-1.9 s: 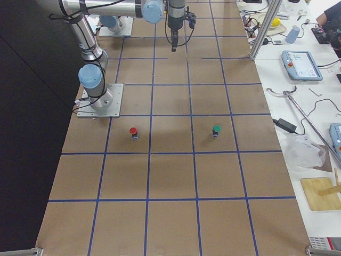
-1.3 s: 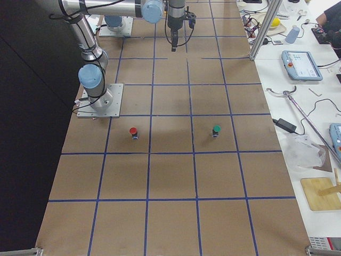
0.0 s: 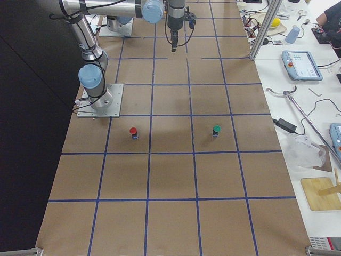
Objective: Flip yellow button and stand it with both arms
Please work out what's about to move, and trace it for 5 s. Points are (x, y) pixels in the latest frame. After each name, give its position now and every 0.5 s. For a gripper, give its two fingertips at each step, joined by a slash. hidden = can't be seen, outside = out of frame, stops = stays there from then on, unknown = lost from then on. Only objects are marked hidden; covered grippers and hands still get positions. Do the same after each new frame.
robot gripper: (174, 52)/(174, 49) (173, 54)/(173, 50) (173, 51)/(173, 48) (173, 44)/(173, 41) (173, 38)/(173, 35) (172, 34)/(172, 30) (173, 28)/(173, 24) (173, 19)/(173, 15) (173, 11)/(173, 8) (173, 4)/(173, 1) (172, 3)/(172, 1)

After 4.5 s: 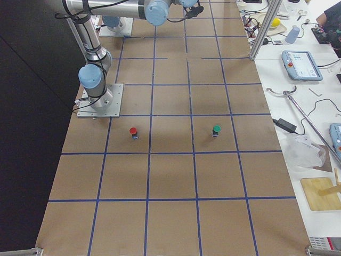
yellow push button: hidden hidden hidden hidden hidden hidden hidden hidden hidden (172, 74) (173, 100)
robot gripper: (173, 4)/(173, 1) (172, 3)/(172, 1) (171, 3)/(171, 1) (170, 2)/(170, 1) (169, 2)/(169, 1) (170, 4)/(170, 3) (175, 12)/(175, 10) (176, 29)/(176, 26) (176, 52)/(175, 49) (175, 74)/(174, 72) (176, 100)/(173, 98)

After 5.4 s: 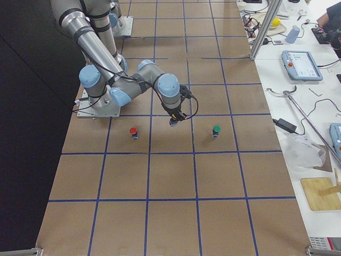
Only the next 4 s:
yellow push button: (174, 121) (174, 124) (173, 127) (173, 130) stops
robot gripper: (176, 119)/(173, 118) (176, 123)/(172, 122) (175, 127)/(171, 126) (175, 130)/(170, 129) (176, 128)/(170, 127) (177, 126)/(169, 123) (174, 103)/(169, 100) (172, 80)/(170, 77) (170, 60)/(170, 57)

